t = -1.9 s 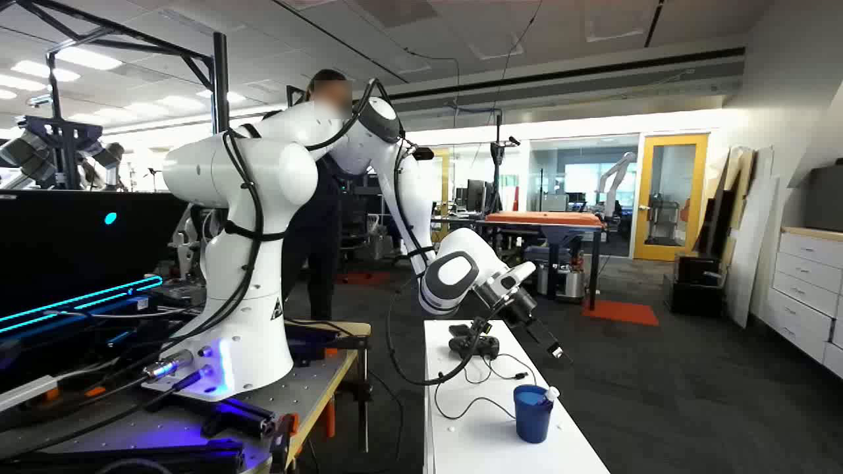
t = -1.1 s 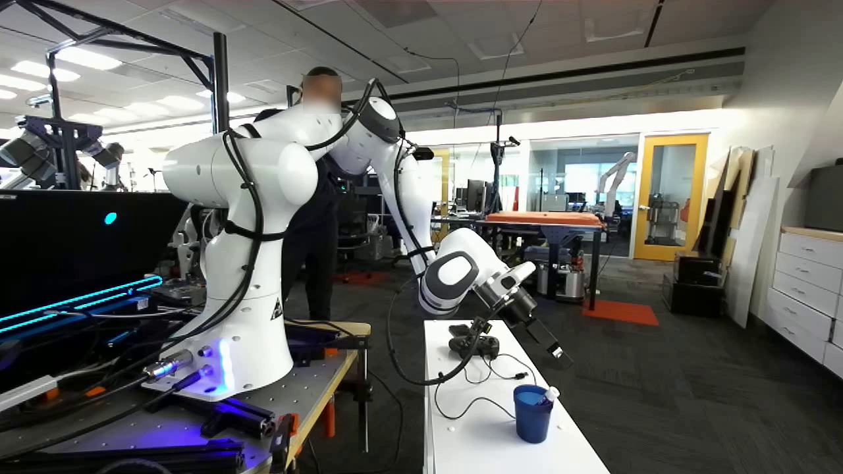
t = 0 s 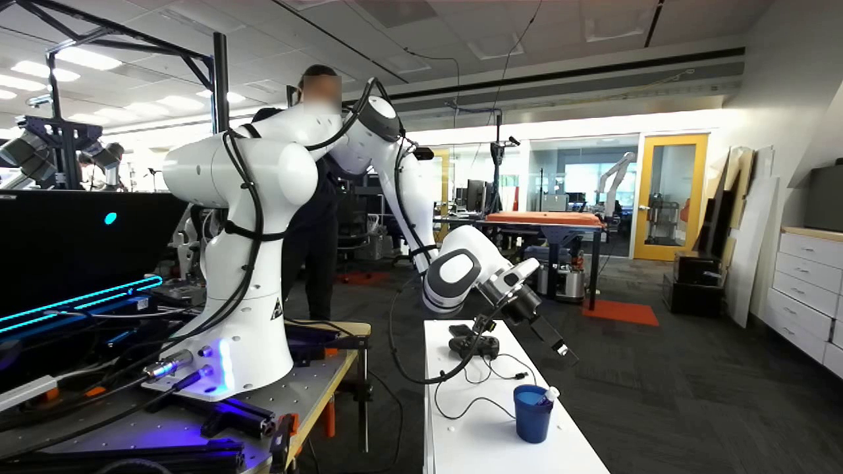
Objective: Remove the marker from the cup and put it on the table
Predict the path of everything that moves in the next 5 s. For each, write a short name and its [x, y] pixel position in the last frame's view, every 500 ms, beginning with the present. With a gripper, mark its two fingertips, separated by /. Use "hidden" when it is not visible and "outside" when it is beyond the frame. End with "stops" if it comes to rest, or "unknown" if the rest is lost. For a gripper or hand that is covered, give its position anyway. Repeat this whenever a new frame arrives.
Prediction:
gripper: [574, 361]/[567, 355] [581, 362]/[577, 357] [584, 363]/[583, 359] [579, 366]/[580, 361] [568, 371]/[572, 364] [560, 378]/[568, 368] [545, 392]/[559, 378] [549, 392]/[563, 376] [541, 398]/[558, 381] stops

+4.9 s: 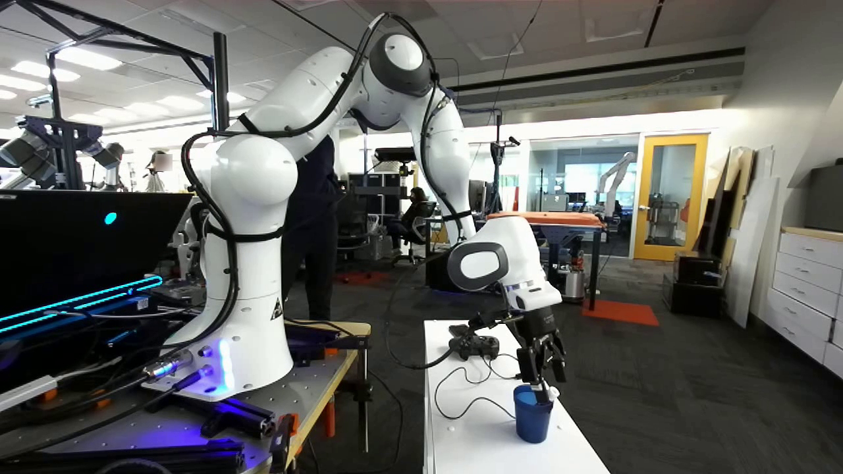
purple and white marker: [539, 412] [539, 412] [538, 412] [538, 411] [539, 409] [547, 395] [556, 381] [560, 375] [542, 387] [517, 400] [499, 411]
gripper: [545, 401]/[562, 382] [545, 402]/[561, 384] [549, 405]/[558, 395] [552, 405]/[556, 400] [559, 401]/[563, 397] [564, 387]/[567, 384] [575, 373]/[578, 370] [591, 361]/[595, 358] [569, 380]/[574, 377] [545, 399]/[549, 395] [525, 417]/[528, 411]

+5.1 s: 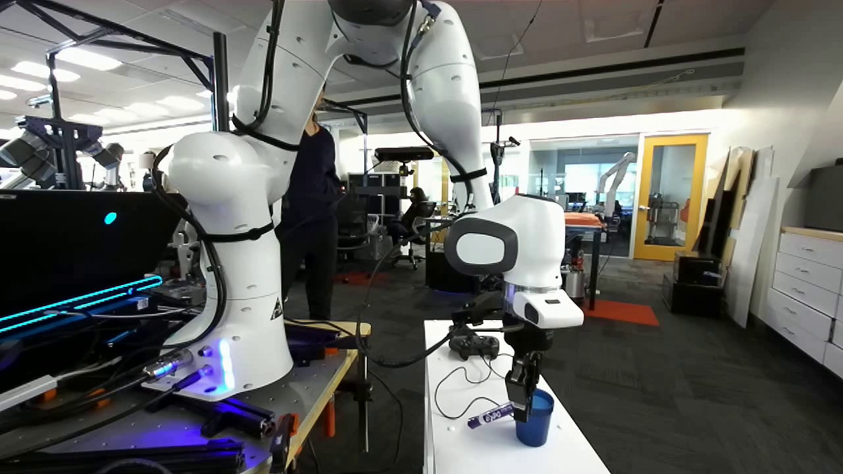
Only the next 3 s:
purple and white marker: [495, 415] [493, 431] [498, 445] [501, 453] [501, 459] stops
gripper: [522, 420]/[525, 414] [520, 436]/[522, 429] [528, 459]/[530, 450] outside/[538, 463] outside/[544, 452] [556, 469]/[559, 431] [568, 448]/[567, 413]

